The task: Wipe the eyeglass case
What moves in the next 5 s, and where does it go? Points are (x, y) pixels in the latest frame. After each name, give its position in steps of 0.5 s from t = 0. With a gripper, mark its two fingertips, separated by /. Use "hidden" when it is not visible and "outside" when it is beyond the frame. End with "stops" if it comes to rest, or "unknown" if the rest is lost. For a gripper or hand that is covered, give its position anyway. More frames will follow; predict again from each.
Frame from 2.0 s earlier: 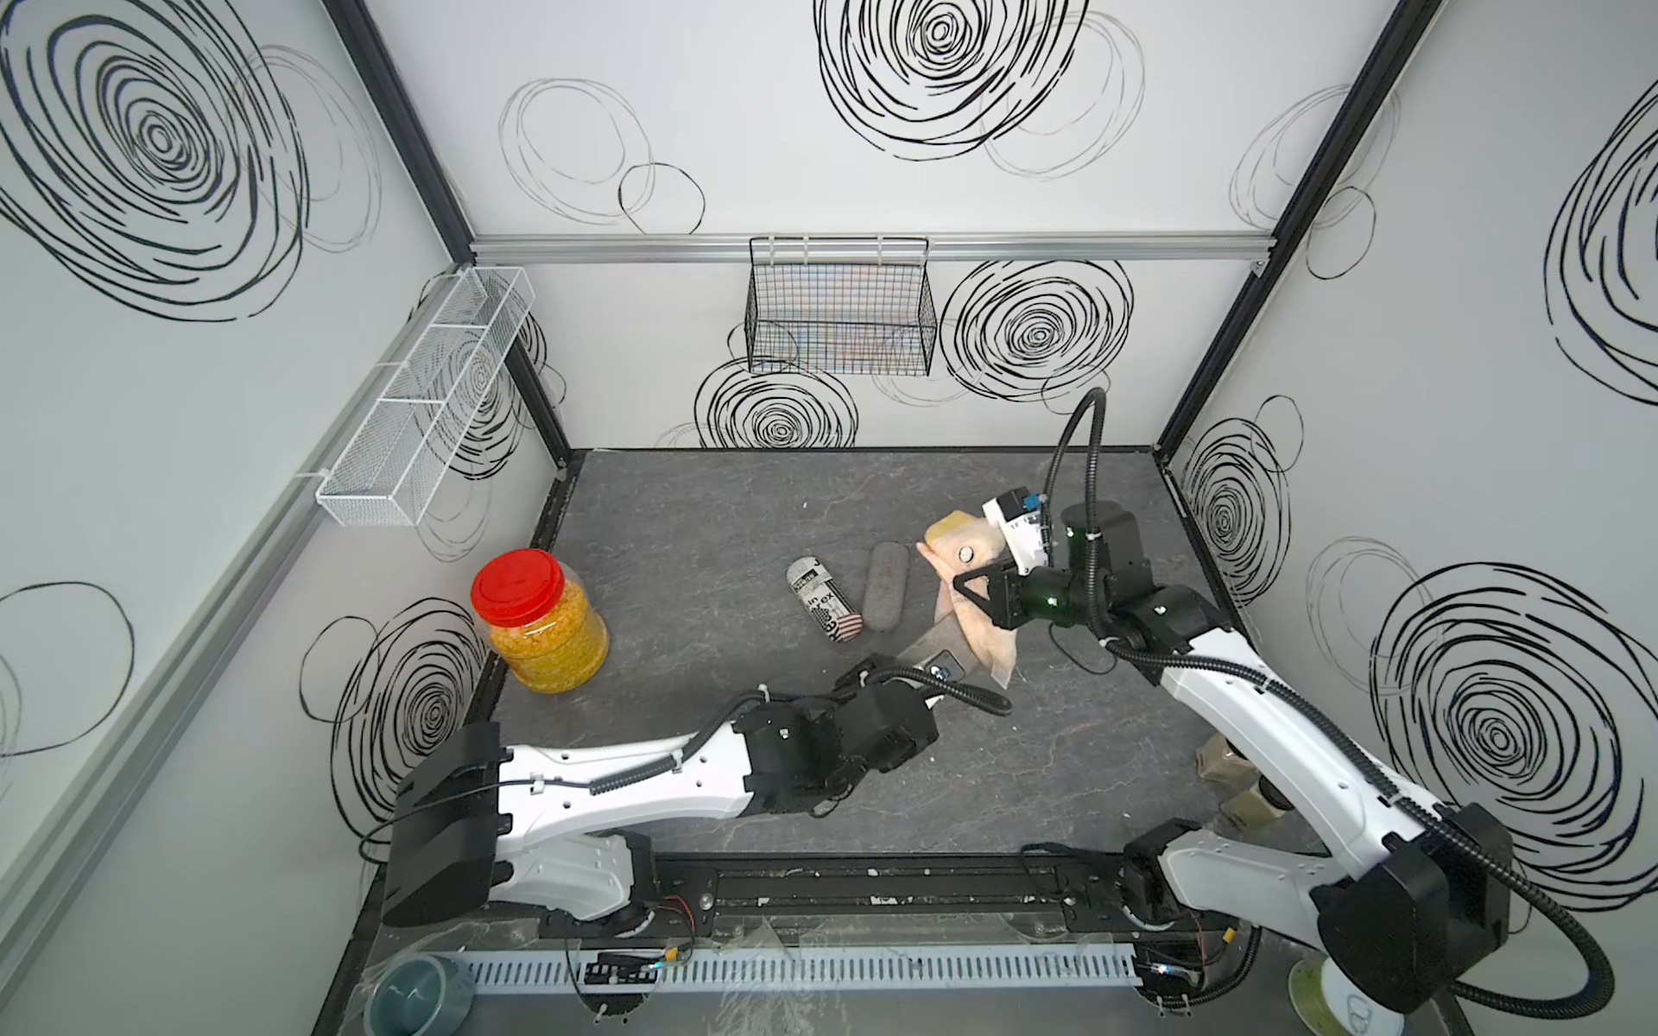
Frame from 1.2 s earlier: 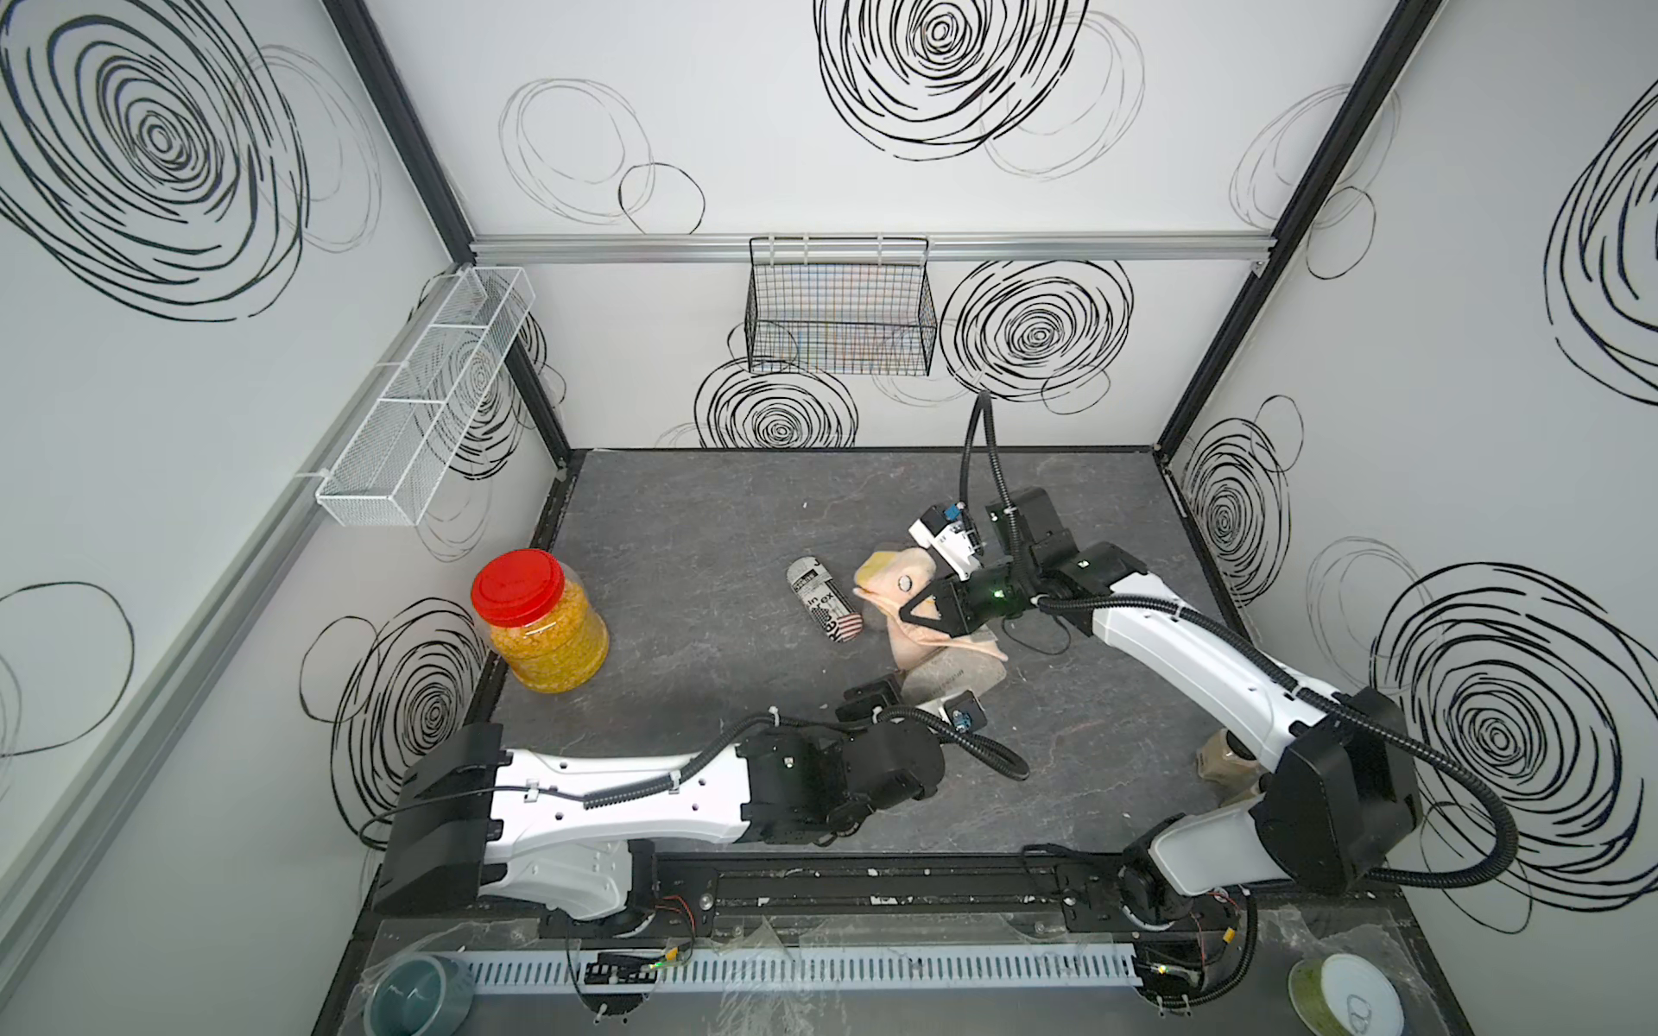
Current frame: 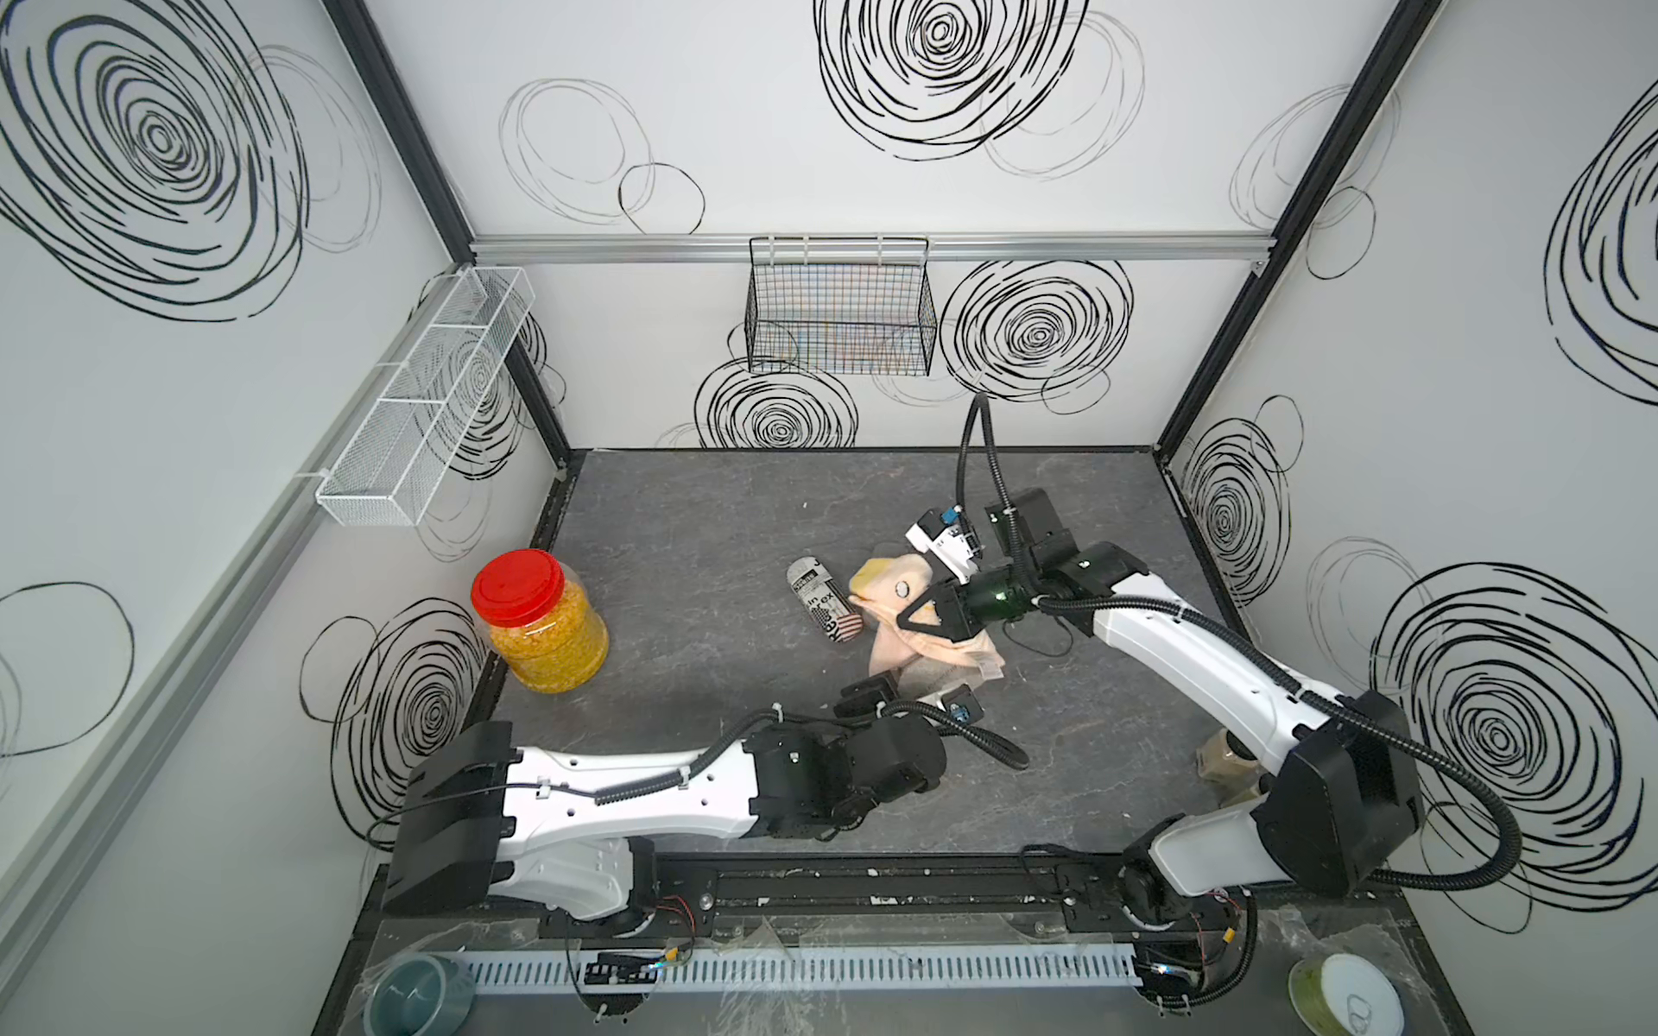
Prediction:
grey rectangular eyeglass case: (948, 673) (907, 640) (876, 609) (898, 615) (920, 621) (933, 624) stops
pink and yellow cloth: (909, 611) (977, 593) (975, 575) (981, 559) (987, 544) (977, 552) (979, 553) (983, 549) (989, 545) stops
robot's left gripper: (896, 670)/(924, 717) (861, 653)/(900, 693) (842, 629)/(871, 644) (894, 631)/(903, 654) (900, 637)/(909, 659) stops
robot's right gripper: (901, 622)/(904, 620) (964, 585)/(967, 585) (972, 565)/(974, 565) stops

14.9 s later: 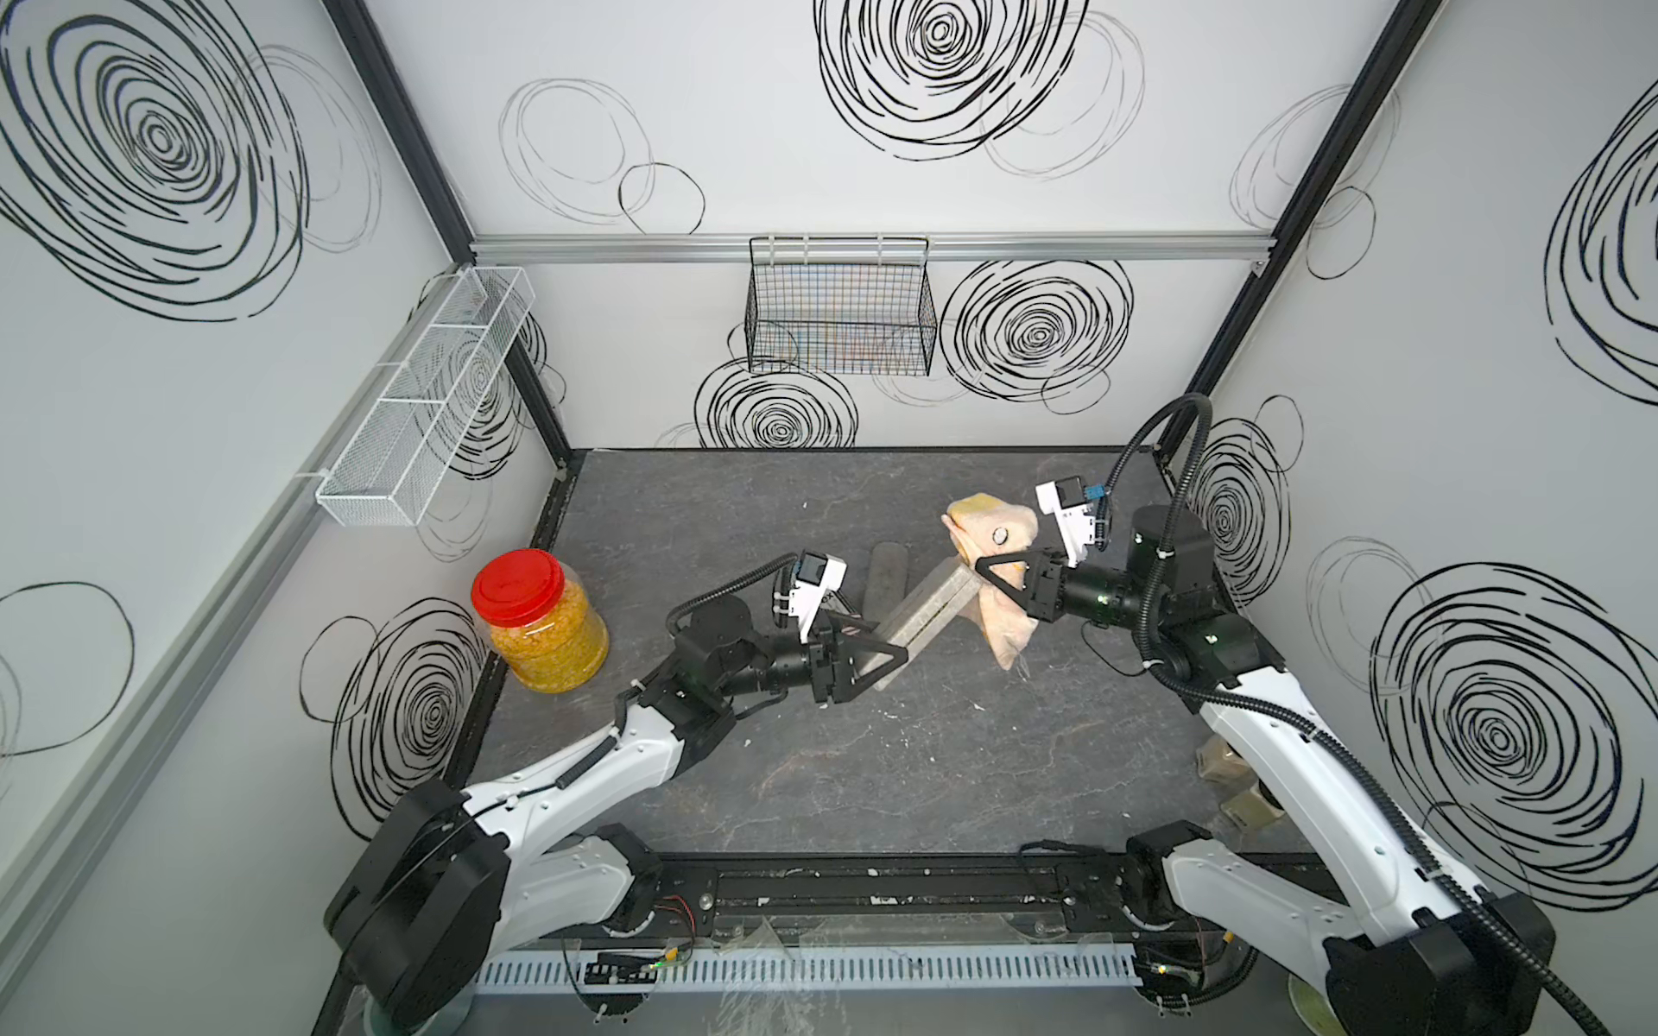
pink and yellow cloth: (992, 572) (995, 562) (997, 562) (973, 557) (988, 542) (992, 556) (989, 570) (991, 573) (1008, 599) (975, 641) (978, 645)
robot's left gripper: (894, 636)/(906, 656) (896, 639)/(908, 659) (895, 639)/(907, 660) (898, 645)/(909, 667) (901, 647)/(911, 669) (902, 649)/(913, 671) (904, 649)/(915, 671) (906, 650)/(918, 670) (884, 615)/(901, 630) (880, 604)/(895, 609) (882, 617)/(901, 621)
robot's right gripper: (978, 564)/(981, 563) (982, 565)/(983, 563) (981, 561)/(984, 559) (965, 553)/(968, 551) (982, 545)/(983, 542) (981, 547)/(984, 546) (977, 558)/(981, 558) (979, 564)/(984, 563) (990, 588)/(995, 586) (920, 666)/(925, 661) (962, 601)/(969, 597)

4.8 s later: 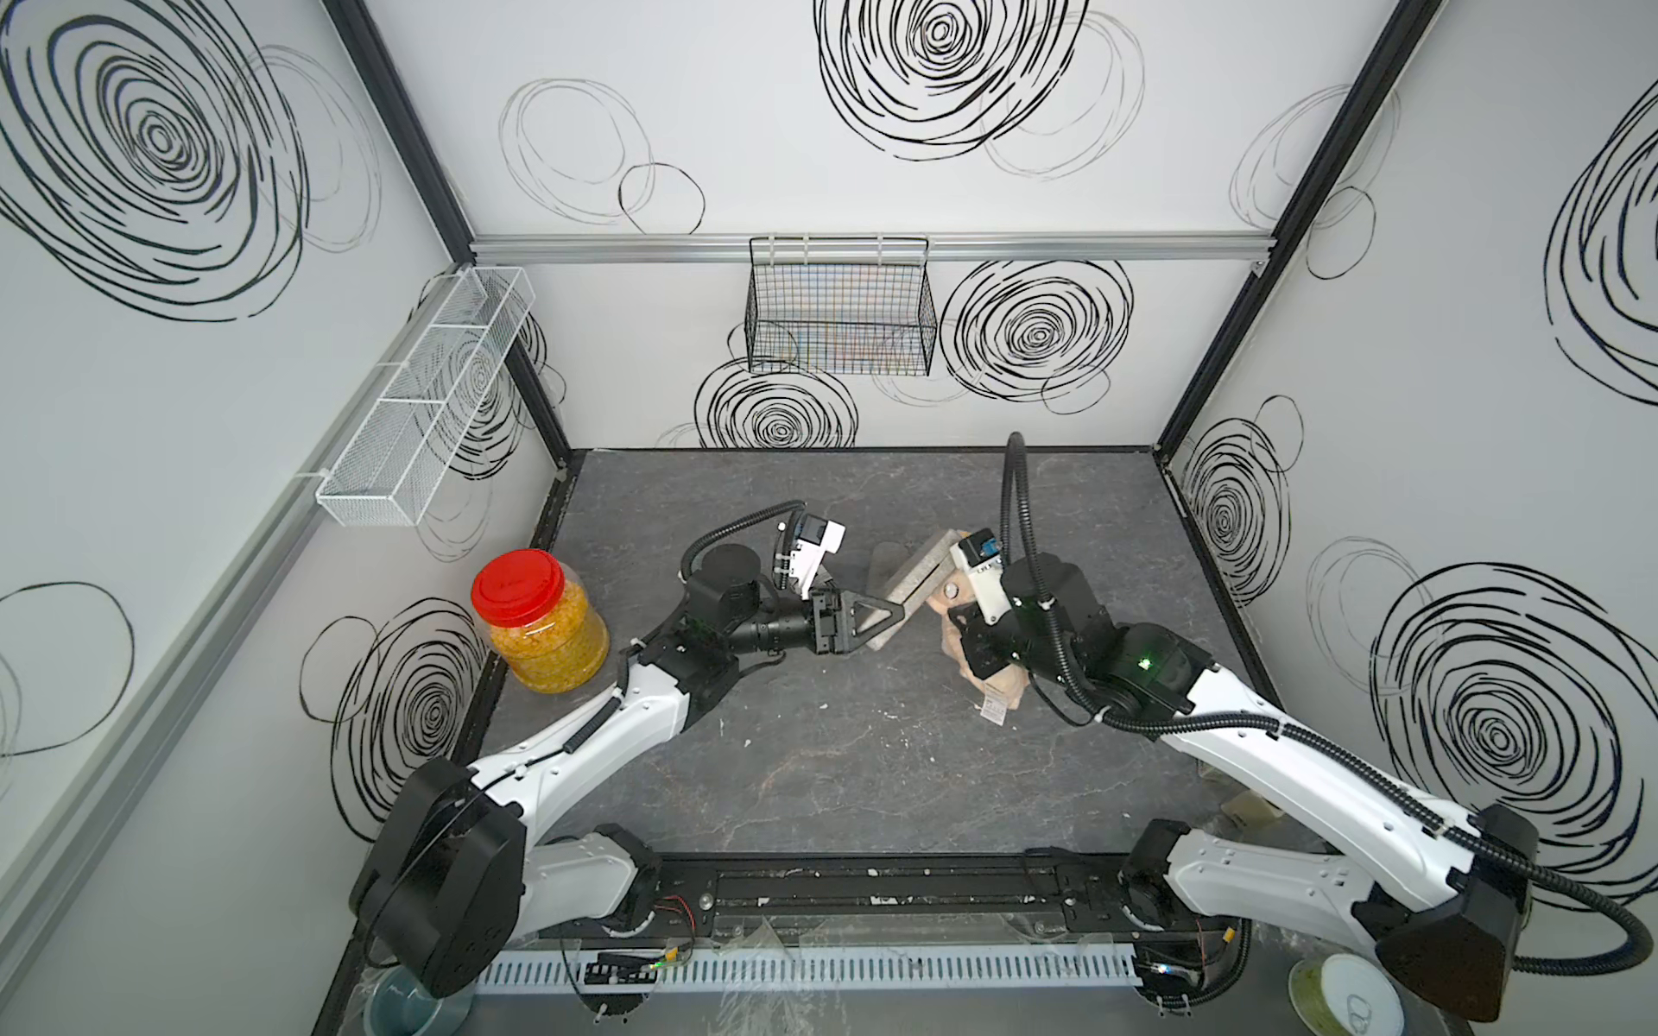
pink and yellow cloth: (982, 642) (971, 650) (960, 657) (968, 651) (961, 656) (964, 655) (975, 648) (956, 665) (957, 662) (961, 662) (952, 678)
robot's right gripper: (951, 615)/(957, 611) (917, 643)/(922, 638) (951, 603)/(957, 600) (925, 630)/(931, 626) (914, 639)/(920, 634) (958, 601)/(964, 598) (923, 635)/(929, 631) (944, 614)/(950, 611) (957, 603)/(964, 600) (923, 650)/(928, 646) (941, 626)/(947, 622)

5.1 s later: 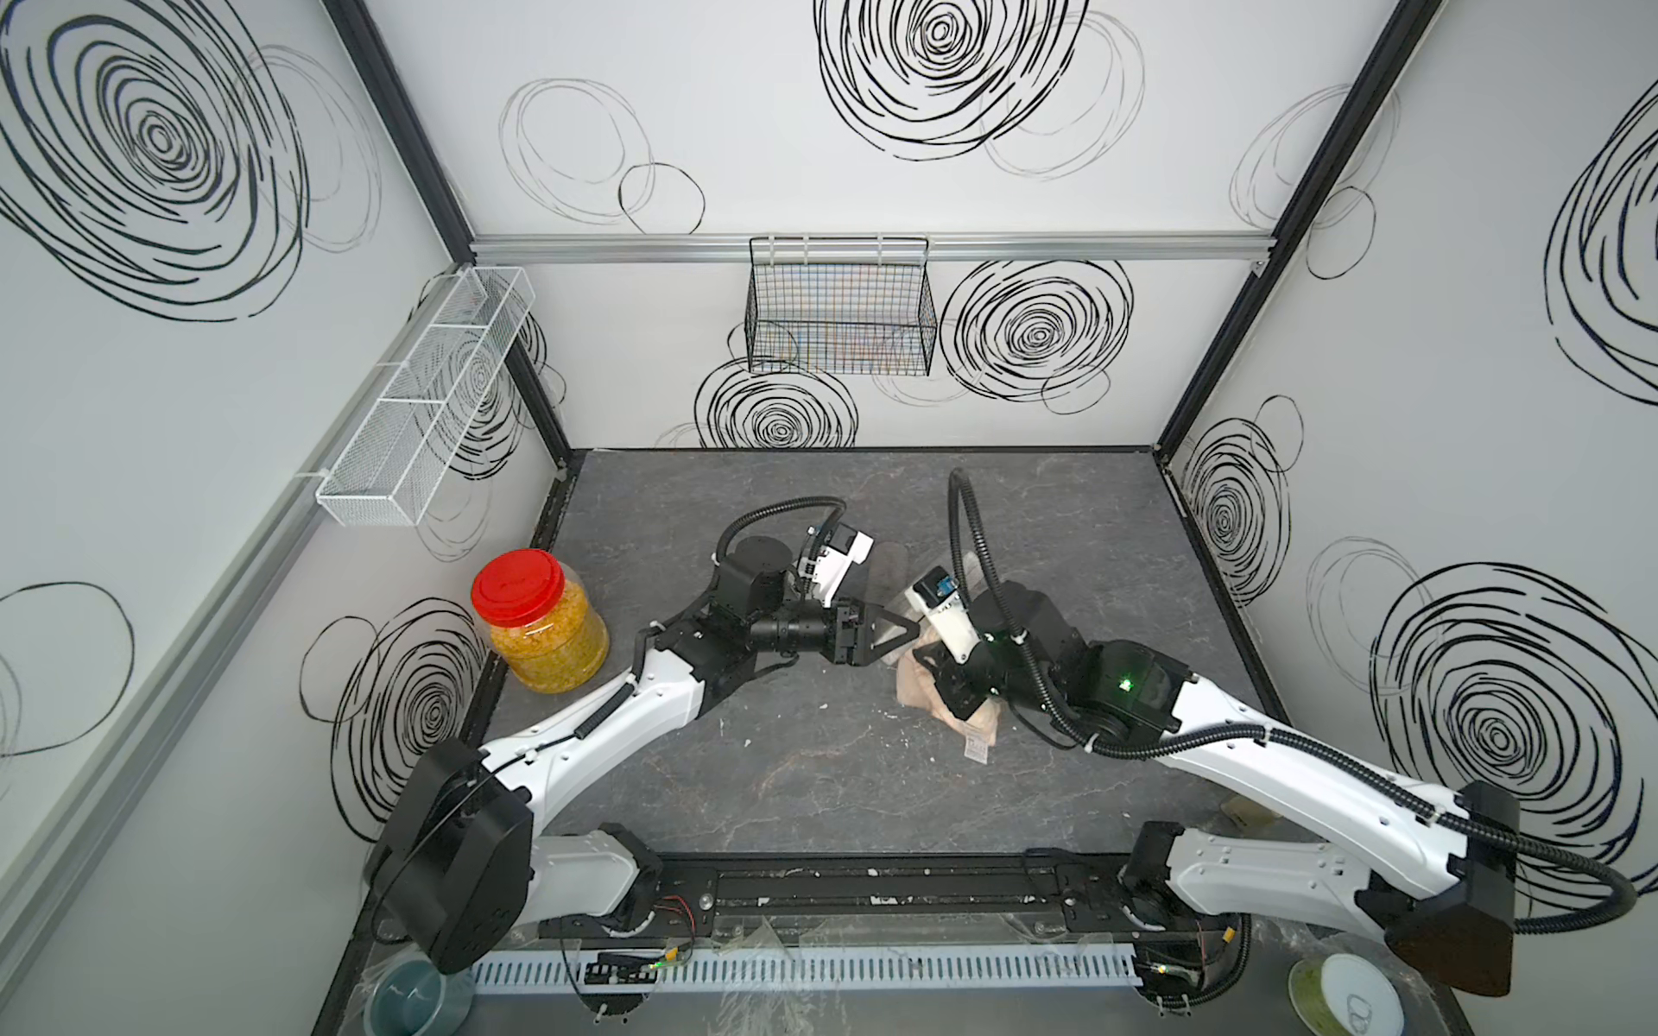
grey rectangular eyeglass case: (925, 601) (925, 601) (925, 602) (925, 605) (931, 608) (943, 609) (946, 607) (937, 600) (910, 561) (894, 531) (890, 524)
pink and yellow cloth: (951, 681) (956, 673) (971, 658) (974, 656) (961, 676) (971, 679) (997, 656) (965, 667) (933, 654) (894, 652) (886, 651)
robot's left gripper: (897, 623)/(919, 634) (896, 625)/(918, 636) (896, 621)/(917, 632) (897, 625)/(919, 636) (898, 629)/(921, 640) (914, 632)/(938, 645) (916, 628)/(940, 638) (912, 620)/(932, 626) (893, 600)/(914, 596) (884, 570)/(898, 556) (877, 567)/(893, 553)
robot's right gripper: (919, 651)/(924, 646) (957, 608)/(964, 604) (928, 635)/(934, 630) (927, 639)/(933, 635) (934, 637)/(940, 634) (951, 633)/(958, 629) (963, 619)/(970, 616) (926, 653)/(931, 648) (922, 621)/(927, 617) (871, 635)/(874, 631) (872, 621)/(876, 618)

